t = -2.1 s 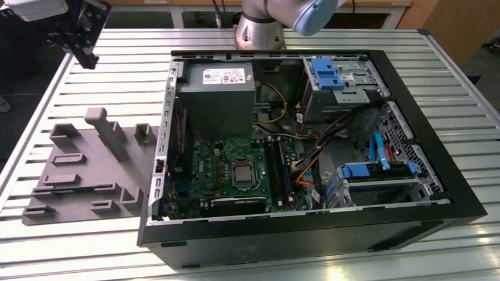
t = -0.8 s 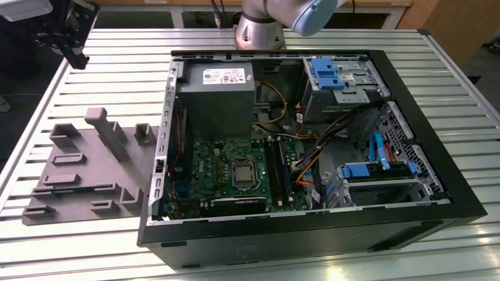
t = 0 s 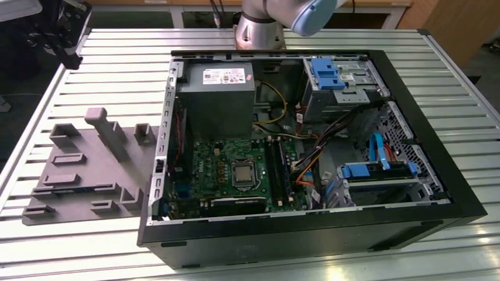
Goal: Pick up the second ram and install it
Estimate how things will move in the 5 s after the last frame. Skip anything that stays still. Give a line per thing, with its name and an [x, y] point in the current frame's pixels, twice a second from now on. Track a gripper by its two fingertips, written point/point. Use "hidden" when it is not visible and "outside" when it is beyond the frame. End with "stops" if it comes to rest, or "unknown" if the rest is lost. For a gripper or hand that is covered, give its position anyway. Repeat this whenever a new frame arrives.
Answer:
gripper: [73, 68]/[73, 68] [69, 68]/[69, 68] [64, 68]/[64, 68] [60, 69]/[60, 69] [55, 69]/[55, 69] [51, 69]/[51, 69] [47, 69]/[46, 69] [44, 70]/[43, 70] [41, 71]/[40, 71] [38, 73]/[38, 73] [37, 76]/[36, 76]

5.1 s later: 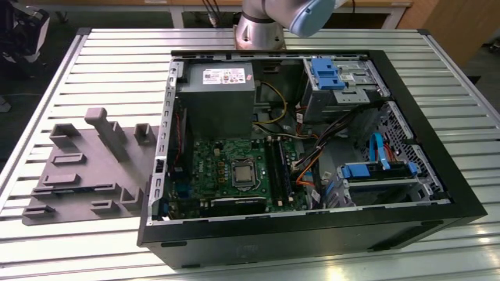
gripper: [36, 76]/[36, 76] [35, 79]/[35, 79] [34, 81]/[33, 81] [32, 83]/[32, 83] [30, 84]/[30, 84] [28, 85]/[27, 85] [26, 87]/[26, 87] [25, 88]/[24, 88] [23, 89]/[23, 89] stops

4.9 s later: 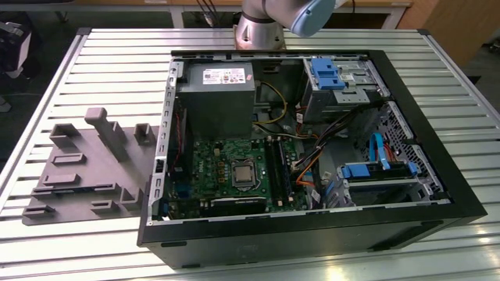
gripper: [20, 91]/[20, 91] [19, 92]/[19, 92] [18, 94]/[18, 94] [17, 95]/[17, 95] [16, 95]/[16, 95] [15, 96]/[15, 96] [14, 97]/[13, 97] [13, 98]/[12, 98] [12, 99]/[11, 99] stops

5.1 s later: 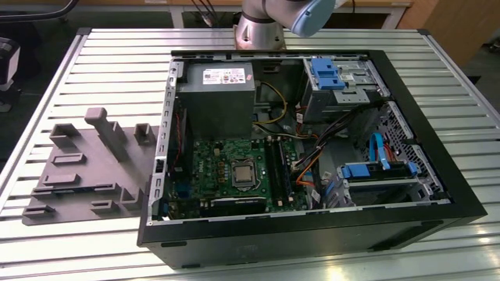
gripper: [11, 104]/[11, 104] [12, 107]/[12, 107] [13, 109]/[12, 109] [13, 112]/[13, 112] [14, 114]/[13, 114] [14, 115]/[13, 115] [14, 117]/[13, 117] [14, 118]/[13, 118] [14, 120]/[13, 120] stops

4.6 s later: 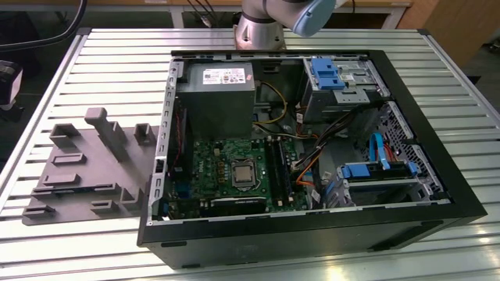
gripper: [14, 121]/[13, 121] [14, 123]/[13, 123] [14, 124]/[13, 124] [14, 126]/[14, 126] [14, 129]/[14, 129] [14, 132]/[14, 132] [15, 135]/[14, 135] [16, 138]/[15, 138] [17, 140]/[17, 140] stops

